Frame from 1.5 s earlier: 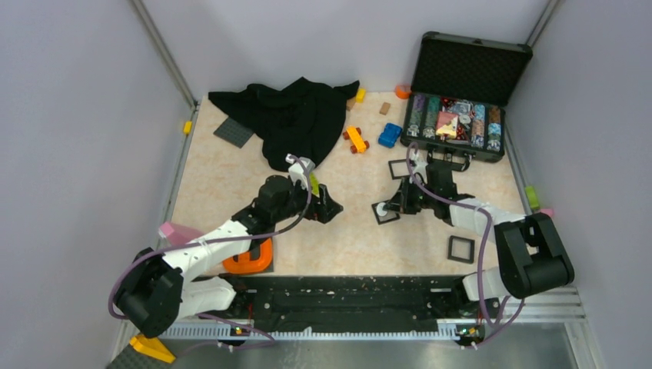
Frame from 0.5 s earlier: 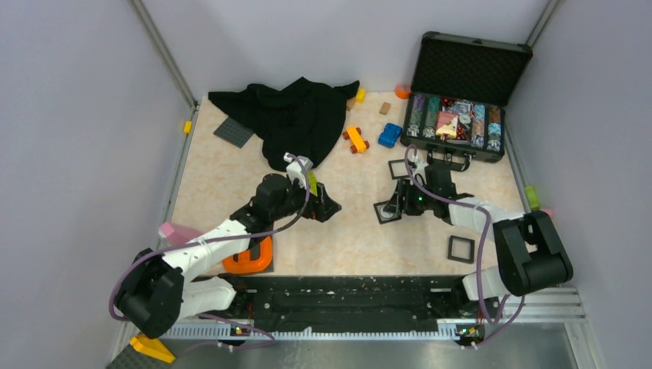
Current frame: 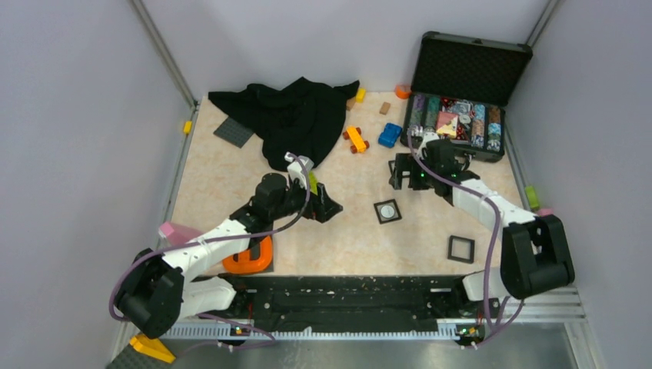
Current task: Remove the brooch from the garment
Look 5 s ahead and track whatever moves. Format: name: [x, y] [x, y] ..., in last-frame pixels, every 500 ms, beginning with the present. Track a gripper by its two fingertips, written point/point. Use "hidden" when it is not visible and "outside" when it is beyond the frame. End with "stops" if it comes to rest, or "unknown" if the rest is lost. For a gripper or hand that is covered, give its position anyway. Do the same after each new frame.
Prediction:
black square frame lid: [399, 168] [397, 169] [395, 169] [392, 168] [384, 173] [372, 171] [366, 170] [364, 170] [362, 172] [360, 177] [360, 191]
robot's left gripper: [322, 199]/[341, 207] [323, 199]/[342, 208] [322, 199]/[342, 207] [319, 196]/[339, 204] [319, 186]/[339, 197] [335, 174]/[349, 201] [351, 158]/[364, 193] [355, 153]/[367, 188] [360, 155]/[372, 189] [361, 159]/[371, 185] [363, 179]/[364, 205]
robot's right gripper: [390, 181]/[417, 180] [388, 166]/[415, 164] [388, 171]/[413, 168] [384, 171]/[400, 169] [377, 177]/[392, 174] [367, 172]/[377, 170] [363, 171]/[368, 170] [362, 171]/[366, 170] [361, 172]/[363, 172] [360, 176]/[365, 174] [372, 183]/[384, 169]

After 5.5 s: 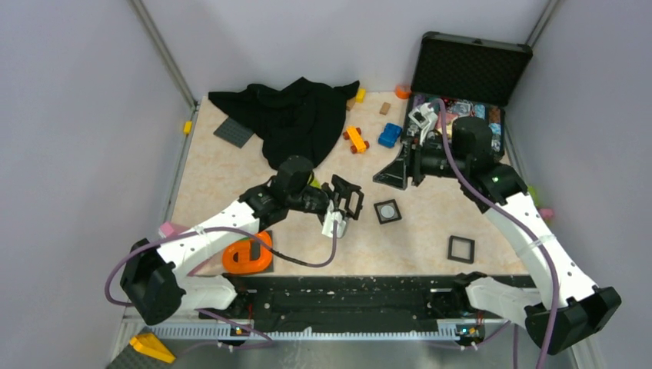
black square frame lid: [354, 203] [356, 204] [356, 203] [359, 201] [366, 198] [372, 194] [371, 186] [370, 186] [369, 187] [370, 187] [374, 188]
robot's left gripper: [360, 191]/[352, 214] [360, 191]/[351, 214] [361, 190]/[352, 212] [361, 189]/[353, 211] [356, 182]/[351, 213] [340, 164]/[361, 189] [361, 165]/[378, 188] [365, 173]/[378, 198] stops
robot's right gripper: [373, 177]/[382, 171] [360, 187]/[369, 185] [357, 195]/[364, 193] [361, 194]/[363, 193] [369, 192]/[371, 192] [384, 195]/[385, 195] [382, 187]/[383, 187] [379, 185]/[381, 186] [378, 185]/[379, 186] [379, 184]/[380, 185] [395, 180]/[402, 184]

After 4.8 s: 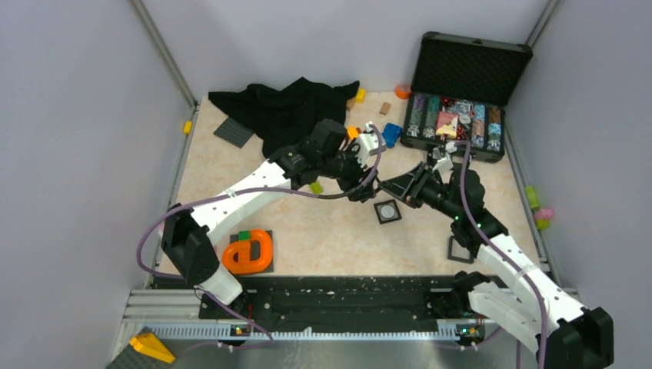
black square frame lid: [371, 187] [378, 190] [386, 197] [387, 204] [387, 208] stops
robot's left gripper: [364, 176]/[374, 195] [371, 180]/[380, 197] [385, 184]/[392, 202] [387, 193]/[394, 211] [384, 195]/[391, 214] [387, 198]/[393, 217] [386, 200]/[392, 219] [387, 200]/[392, 219] stops
robot's right gripper: [380, 183]/[384, 186] [416, 178]/[424, 182] [441, 175]/[447, 179] [453, 175]/[459, 179] stops

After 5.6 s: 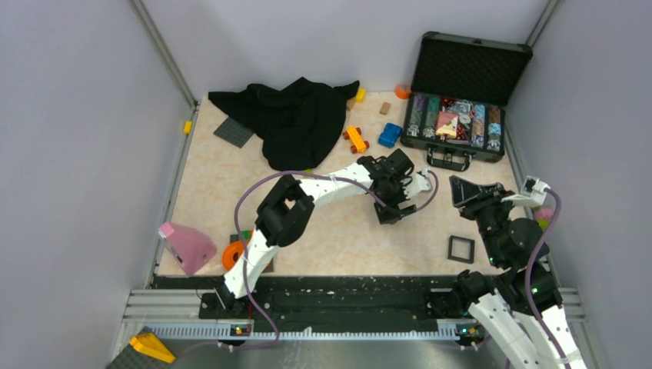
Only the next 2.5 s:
robot's left gripper: [386, 198]/[393, 223] [387, 188]/[396, 214] [320, 172]/[343, 189] [233, 184]/[263, 180] [215, 188]/[243, 182] [221, 181]/[248, 176]
robot's right gripper: [453, 175]/[459, 178] [446, 175]/[453, 178] [423, 170]/[445, 172] [434, 177]/[457, 177] [438, 183]/[463, 184] [436, 175]/[467, 177]

